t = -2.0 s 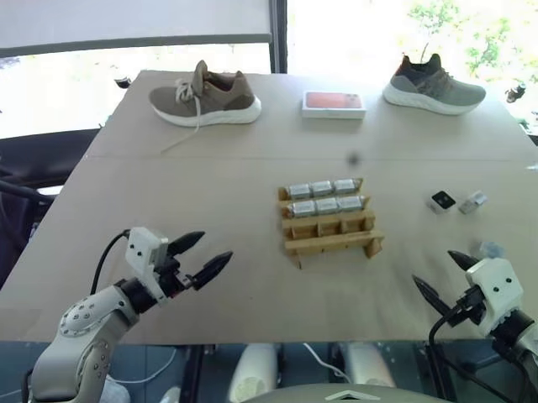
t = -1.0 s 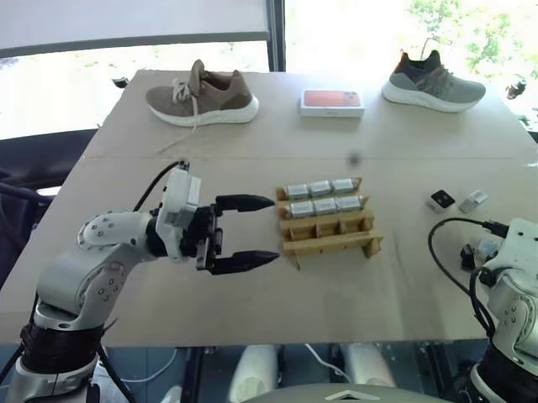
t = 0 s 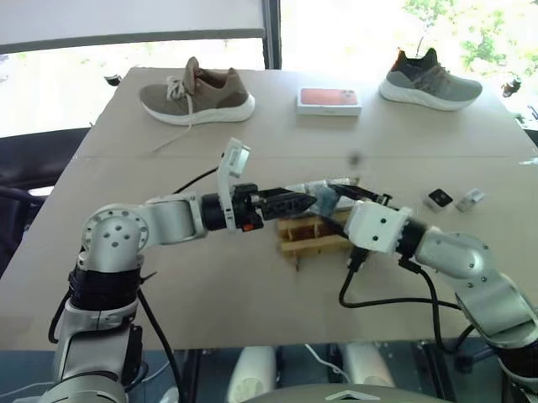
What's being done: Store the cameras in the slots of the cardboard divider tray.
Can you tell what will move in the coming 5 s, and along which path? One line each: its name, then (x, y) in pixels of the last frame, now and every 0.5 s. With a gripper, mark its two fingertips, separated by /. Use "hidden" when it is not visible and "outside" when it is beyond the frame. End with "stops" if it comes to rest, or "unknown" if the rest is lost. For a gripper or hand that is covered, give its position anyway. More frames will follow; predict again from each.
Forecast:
small silver action camera: (324, 201) (313, 200) (312, 207) (305, 225) stops
left gripper: (308, 196)/(317, 200) (316, 196)/(322, 200) (313, 201)/(322, 212) (306, 218)/(312, 233) (302, 210)/(310, 227) (308, 172)/(325, 204) (307, 202)/(320, 228) (280, 186)/(301, 216) (266, 190)/(288, 222) (276, 198)/(293, 240) (275, 202)/(293, 244)
right gripper: (319, 216)/(328, 186) (308, 215)/(314, 183) (366, 221)/(387, 177) (387, 232)/(401, 185) (390, 232)/(405, 185) (398, 221)/(422, 181) (407, 218)/(435, 181) (431, 195)/(483, 177) (435, 196)/(481, 181) (463, 200)/(494, 183) (461, 193)/(488, 194)

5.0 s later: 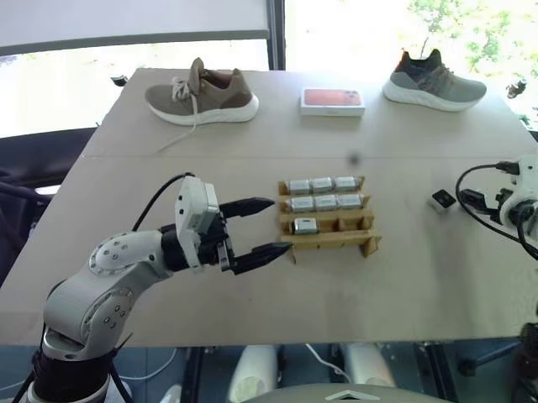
small silver action camera: (475, 201) (474, 201) (472, 200) (463, 195) (336, 206) (329, 222) (333, 224) stops
black-faced action camera: (441, 201) (441, 201) (441, 201) (441, 201) hidden hidden hidden hidden (441, 201) (443, 201) (341, 182)
left gripper: (275, 202)/(293, 244) (277, 203)/(293, 250) (275, 201)/(289, 252) (268, 204)/(283, 252) (247, 217)/(263, 262) (240, 224)/(259, 267) (239, 221)/(258, 265) (244, 216)/(263, 261) (256, 209)/(273, 256) (254, 204)/(276, 244) (320, 173)/(329, 176)
right gripper: (461, 193)/(488, 194) (460, 191)/(483, 193) (462, 192)/(483, 186) (453, 202)/(458, 188) (335, 217)/(338, 196) (333, 233)/(331, 212) (333, 238)/(333, 212) (363, 239)/(364, 205) (425, 201)/(446, 191) (430, 207)/(440, 192) (332, 198)/(334, 164)

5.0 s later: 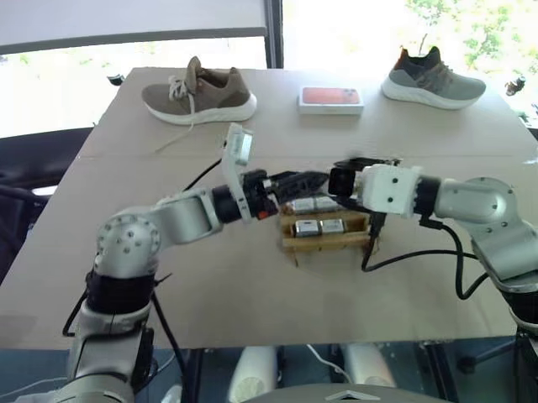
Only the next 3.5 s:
black-faced action camera: (341, 182) (346, 187) (351, 192) (361, 201) (359, 214) (358, 221) stops
left gripper: (320, 173)/(329, 176) (332, 180)/(340, 186) (344, 187)/(352, 196) (358, 199)/(367, 210) (355, 209)/(363, 222) (353, 216)/(361, 230) (356, 213)/(364, 230) (366, 204)/(376, 230)
right gripper: (332, 198)/(334, 164) (364, 208)/(375, 172) (395, 219)/(416, 181) (416, 225)/(442, 184) (420, 235)/(444, 192) (424, 240)/(446, 196) stops

